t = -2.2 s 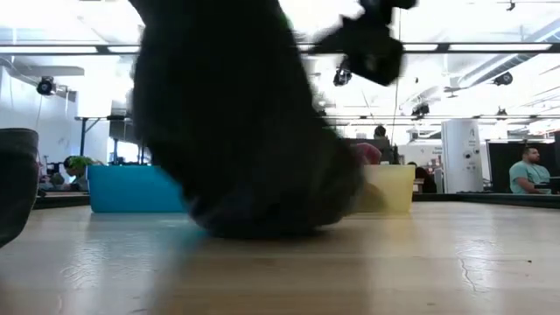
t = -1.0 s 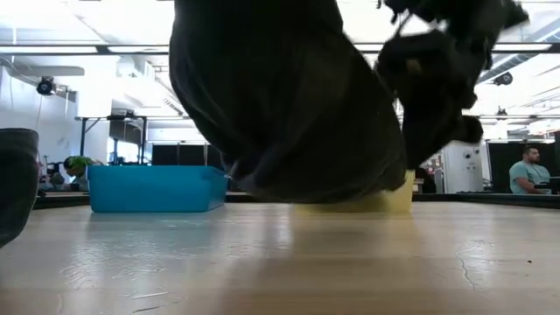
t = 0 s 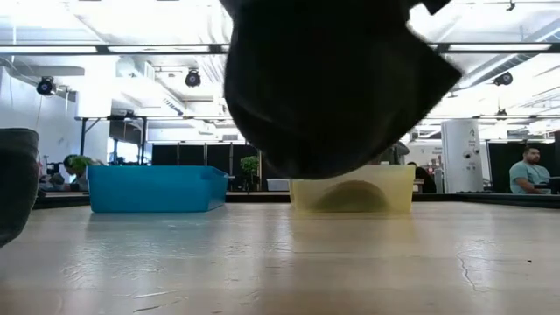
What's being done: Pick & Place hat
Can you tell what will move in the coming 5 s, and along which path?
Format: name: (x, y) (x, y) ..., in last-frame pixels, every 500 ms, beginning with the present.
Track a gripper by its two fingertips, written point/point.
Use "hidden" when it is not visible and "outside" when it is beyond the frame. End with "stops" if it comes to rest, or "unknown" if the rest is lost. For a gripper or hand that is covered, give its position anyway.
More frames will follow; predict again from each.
dark gray cap: (333, 70) (307, 114) (295, 112) (304, 95) (311, 94) (316, 96) (321, 98) (337, 95) (348, 87) (357, 89) (355, 92)
robot's left gripper: outside (222, 84)/(222, 84) (215, 66)/(214, 67) (197, 39)/(195, 41) (200, 35)/(199, 37) (208, 39)/(206, 41) (210, 42)/(208, 44) (241, 52)/(240, 54) (255, 64)/(254, 66) (269, 70)/(268, 72) (275, 88)/(274, 89)
robot's right gripper: (283, 55)/(286, 66) (255, 136)/(261, 147) (254, 94)/(257, 106) (281, 48)/(277, 62) (296, 18)/(275, 47) (323, 6)/(293, 32) (384, 116)/(364, 125) (376, 78)/(354, 93) (377, 27)/(350, 51) (403, 77)/(361, 98) (420, 57)/(366, 83)

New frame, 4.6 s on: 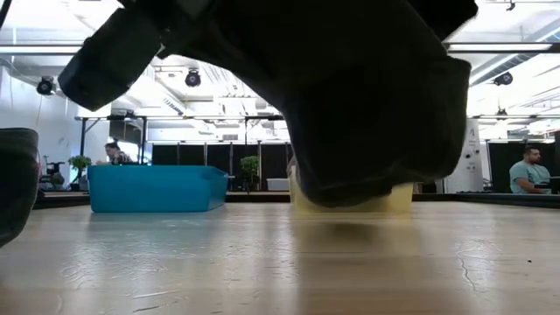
dark gray cap: (359, 90) (354, 92) (350, 96) (348, 91) (346, 86) (346, 83) (349, 83) (353, 83) (354, 95) (359, 98) (297, 69)
robot's left gripper: (270, 76)/(270, 77) (275, 91)/(274, 92) (280, 89)/(280, 91) (276, 93)/(275, 95) (277, 80)/(277, 82) (277, 79)/(276, 81) (279, 67)/(278, 69) (287, 74)/(287, 75) (297, 67)/(296, 74) outside/(237, 13) (146, 14)/(153, 9)
robot's right gripper: (401, 70)/(356, 93) (413, 59)/(362, 81) (357, 94)/(334, 92) (403, 27)/(378, 51) (425, 39)/(390, 67) (405, 29)/(377, 54) (408, 63)/(379, 80) (388, 63)/(372, 75) (380, 76)/(378, 77) (384, 75)/(382, 77) (300, 18)/(300, 21)

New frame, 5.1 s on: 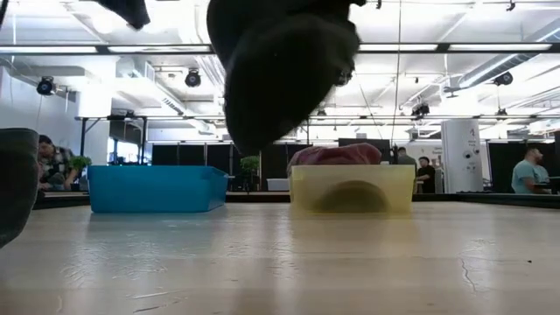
dark gray cap: (282, 61) (211, 94) (179, 109) (164, 121) (189, 146) (159, 162) (168, 171) (161, 176) (168, 169) (173, 175) (166, 177)
blue plastic bin: (157, 188) (157, 188) (157, 188) (157, 188) (157, 188) (157, 188) (157, 188) (157, 188) (165, 180) (171, 186) (164, 188)
robot's left gripper: (138, 27)/(146, 24) (115, 64)/(124, 61) (107, 69)/(115, 66) (107, 72)/(115, 69) (118, 70)/(127, 64) (121, 73)/(130, 69) (122, 71)/(131, 66) (122, 69)/(131, 63) (122, 66)/(131, 60) stops
robot's right gripper: (290, 16)/(290, 19) (228, 40)/(229, 43) (178, 94)/(179, 97) (193, 82)/(194, 84) (205, 112)/(206, 114) (178, 133)/(179, 135) (191, 149)/(194, 154) (184, 162)/(190, 171) (184, 158)/(198, 178) (192, 147)/(207, 165) (196, 160)/(212, 174)

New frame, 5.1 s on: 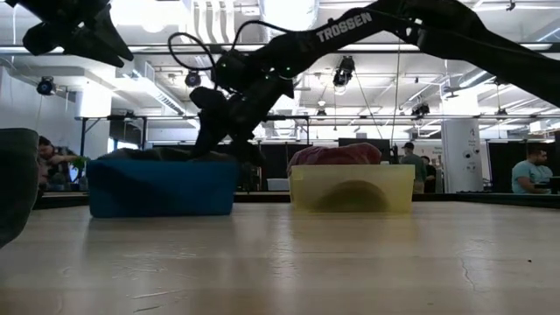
dark gray cap: (165, 177) (200, 175) (234, 173) (244, 172) (248, 169) (249, 169) (249, 169) (249, 169) (249, 169) (255, 169) (276, 169)
blue plastic bin: (163, 188) (210, 188) (228, 188) (231, 188) (231, 188) (231, 188) (231, 188) (231, 188) (231, 188) (234, 188) (224, 186)
robot's left gripper: (123, 64)/(132, 58) (124, 64)/(133, 58) (125, 63)/(134, 57) (127, 62)/(136, 56) (127, 62)/(136, 56) (135, 86)/(141, 85) (142, 114)/(146, 117) (165, 143)/(167, 144) (164, 157)/(165, 157) (143, 192)/(145, 186) (129, 188)/(131, 180)
robot's right gripper: (193, 159)/(208, 174) (229, 172)/(239, 185) (275, 178)/(266, 182) (281, 173)/(269, 179) (282, 175)/(271, 177) (292, 136)/(278, 141) (359, 116)/(359, 128) (357, 140)/(385, 164) (343, 138)/(374, 171) (324, 147)/(356, 174) (319, 151)/(349, 174)

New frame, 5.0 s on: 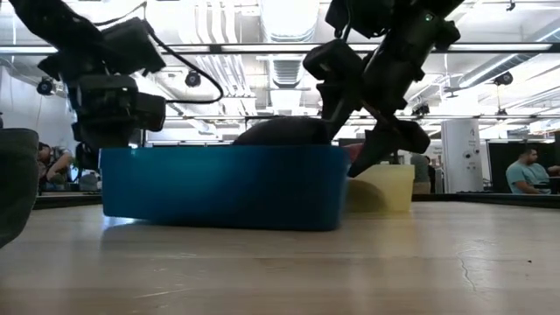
dark gray cap: (276, 169) (289, 168) (293, 170) (293, 170) (293, 170) (267, 172) (225, 172) (222, 174) (238, 179) stops
blue plastic bin: (224, 186) (223, 186) (219, 188) (219, 188) (219, 188) (191, 188) (171, 187) (176, 188) (184, 188) stops
yellow plastic bin: (352, 189) (350, 189) (350, 189) (350, 189) (350, 189) (348, 189) (342, 189) stops
robot's left gripper: (129, 188)/(131, 180) (102, 178)/(103, 165) (140, 121)/(139, 112) (161, 121)/(163, 115) (191, 141)/(192, 137) (162, 198)/(160, 194) (118, 192)/(115, 185) (133, 180)/(132, 175) (119, 163)/(119, 155) (15, 72)/outside outside
robot's right gripper: (319, 151)/(349, 174) (311, 147)/(339, 170) (311, 132)/(334, 156) (338, 131)/(360, 153) (406, 122)/(426, 156) (351, 165)/(381, 198) (273, 156)/(300, 179) (281, 140)/(307, 158) (288, 144)/(312, 157) (296, 72)/(311, 98) outside/(335, 58)

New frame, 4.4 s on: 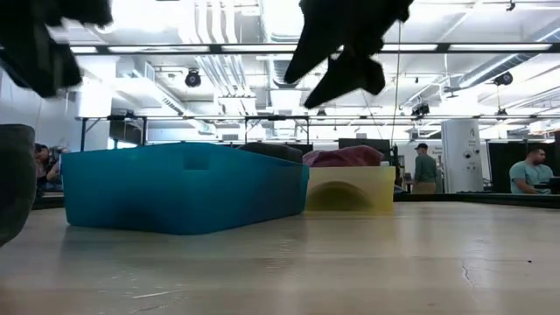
dark gray cap: (238, 179) (238, 179) (238, 179) (238, 179) (238, 179) (241, 180) (261, 183) (273, 185) stops
dark olive cap: (10, 180) (10, 180) (9, 179) (24, 158) (107, 54) (164, 69) (212, 91) (251, 60) (270, 38) (275, 38) (275, 42)
blue plastic bin: (184, 188) (184, 188) (184, 188) (184, 188) (184, 188) (187, 188) (216, 188) (234, 188) stops
robot's left gripper: (51, 92)/(40, 70) outside outside outside outside (122, 66)/(122, 66) (185, 62)/(185, 62) (199, 41)/(199, 41) (225, 3)/(225, 3) (227, 13)/(227, 13) (228, 22)/(228, 22)
robot's right gripper: (290, 86)/(308, 108) (310, 6)/(327, 63) outside/(340, 37) outside/(313, 66) outside/(351, 19) outside/(355, 5) outside/(374, 14) outside/(346, 14) outside outside outside/(366, 16)

